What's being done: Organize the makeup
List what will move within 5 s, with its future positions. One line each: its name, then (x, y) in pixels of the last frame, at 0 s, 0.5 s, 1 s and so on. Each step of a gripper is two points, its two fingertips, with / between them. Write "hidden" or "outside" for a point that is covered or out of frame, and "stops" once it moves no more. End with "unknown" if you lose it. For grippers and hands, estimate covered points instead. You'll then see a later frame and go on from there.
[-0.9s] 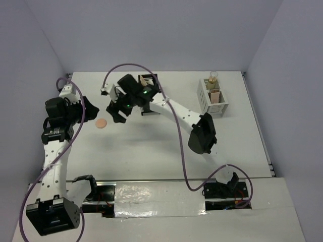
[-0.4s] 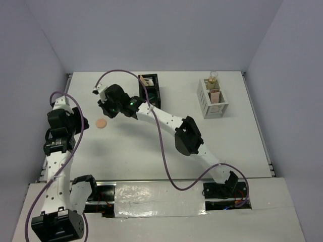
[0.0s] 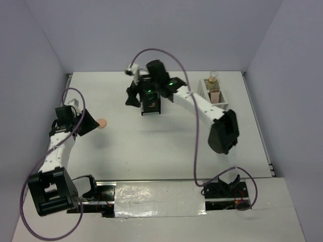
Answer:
round peach makeup puff: (101, 123) (101, 123) (110, 116) (126, 105) (141, 93) (146, 91) (148, 96) stops
robot's left gripper: (91, 128)/(99, 124) (93, 125)/(99, 122) (97, 122)/(100, 121) (108, 114)/(108, 114) (140, 92)/(140, 92) (145, 89)/(145, 89) (144, 90)/(148, 90) (142, 89)/(150, 89) (134, 81)/(148, 82) (124, 102)/(138, 105) (119, 110)/(132, 113)
robot's right gripper: (125, 104)/(130, 92) (157, 103)/(162, 91) (168, 101)/(174, 91) (176, 100)/(180, 94) (182, 102)/(185, 98) (183, 100)/(190, 95) (180, 90)/(188, 93) (179, 90)/(187, 93) (187, 92)/(193, 92) (200, 96)/(214, 92) (213, 98)/(231, 98)

